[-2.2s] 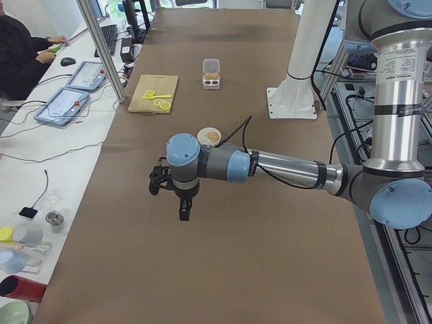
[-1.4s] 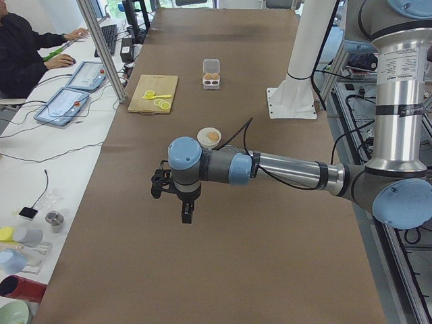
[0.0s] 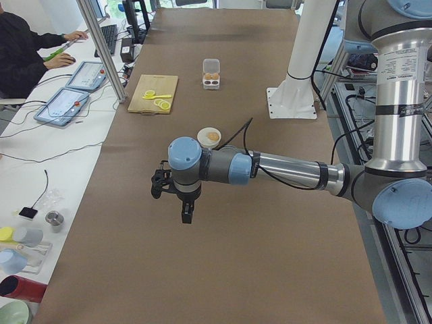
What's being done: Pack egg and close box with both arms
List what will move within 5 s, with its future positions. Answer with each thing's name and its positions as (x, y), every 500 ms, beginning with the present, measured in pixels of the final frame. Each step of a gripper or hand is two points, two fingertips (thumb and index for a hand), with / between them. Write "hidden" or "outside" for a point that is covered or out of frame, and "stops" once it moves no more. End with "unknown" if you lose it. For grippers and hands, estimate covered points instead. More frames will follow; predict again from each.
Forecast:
hand on the right: (81, 38)/(88, 38) (92, 34)/(99, 34) (103, 31)/(110, 30) stops
robot's left gripper: (189, 219)/(192, 196) (189, 219)/(192, 196) (189, 219)/(192, 195) (186, 212)/(190, 189) (174, 197)/(181, 175) (175, 169)/(179, 150) (193, 145)/(193, 129) (206, 136)/(204, 123) (210, 138)/(208, 126) (212, 139)/(210, 129) (210, 142)/(208, 132)

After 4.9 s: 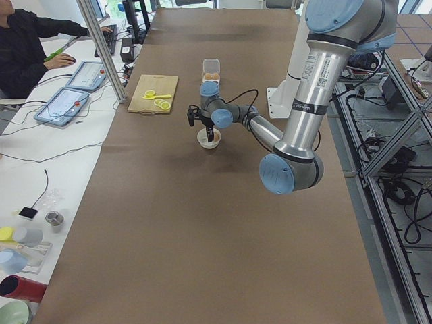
brown egg: (213, 136) (213, 136) (213, 136) (212, 136) (212, 136) (211, 136) (212, 135) (212, 132) (211, 128) (211, 120) (211, 99)
robot's left gripper: (210, 142)/(209, 132) (210, 142)/(208, 132) (212, 141)/(211, 131) (213, 142)/(212, 132) (213, 142)/(212, 132) (214, 142)/(212, 132) (214, 142)/(213, 134) (215, 142)/(214, 134) (215, 138)/(214, 130) (213, 124)/(212, 116) (208, 92)/(206, 83)

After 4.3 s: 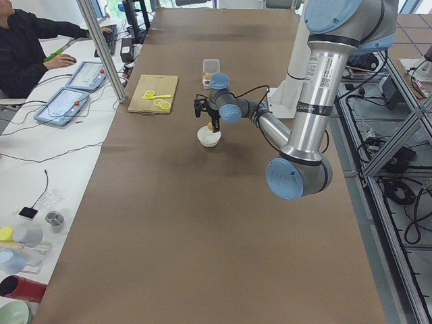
brown egg: (211, 126) (211, 106) (211, 85) (210, 77) (209, 76) (209, 75) (209, 75) (208, 80) stops
hand on the right: (106, 32)/(112, 32) (106, 32)/(112, 32) (106, 32)/(112, 32) (99, 40)/(108, 37) (94, 46)/(104, 42) (93, 47)/(101, 44) (93, 48)/(99, 46) (92, 48)/(99, 46) (92, 47)/(100, 45) (95, 43)/(103, 42) (102, 35)/(109, 34)
robot's left gripper: (214, 132)/(213, 123) (207, 100)/(206, 92) (212, 84)/(211, 75) (213, 82)/(213, 74) (215, 80)/(214, 72) (215, 79)/(214, 71) (213, 79)/(212, 70) (213, 82)/(212, 67) (210, 79)/(210, 64) (205, 81)/(203, 66) (200, 81)/(197, 66)
robot's right gripper: (211, 0)/outside (211, 0)/outside (210, 0)/outside outside outside outside outside outside outside (206, 5)/(207, 2) (203, 20)/(204, 18)

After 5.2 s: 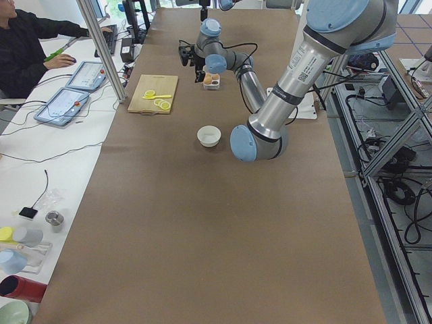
hand on the right: (105, 32)/(112, 31) (105, 32)/(112, 31) (105, 32)/(112, 31) (99, 35)/(109, 31) (96, 37)/(108, 29) (103, 28)/(112, 25) stops
robot's left gripper: (196, 82)/(192, 68) (194, 91)/(189, 76) (193, 92)/(189, 77) (193, 92)/(189, 78) (193, 95)/(188, 80) (187, 102)/(183, 87) (173, 123)/(174, 108) (161, 166)/(169, 150) (175, 209)/(181, 187) (186, 230)/(190, 206) (187, 234)/(190, 210)
robot's right gripper: (203, 28)/(205, 26) (208, 47)/(208, 47) (209, 58)/(209, 58) (212, 63)/(212, 63) (214, 72)/(214, 72) (206, 63)/(207, 62) (194, 39)/(196, 34) (194, 18)/(194, 11) (201, 5)/(200, 0) (208, 4)/outside (208, 3)/outside

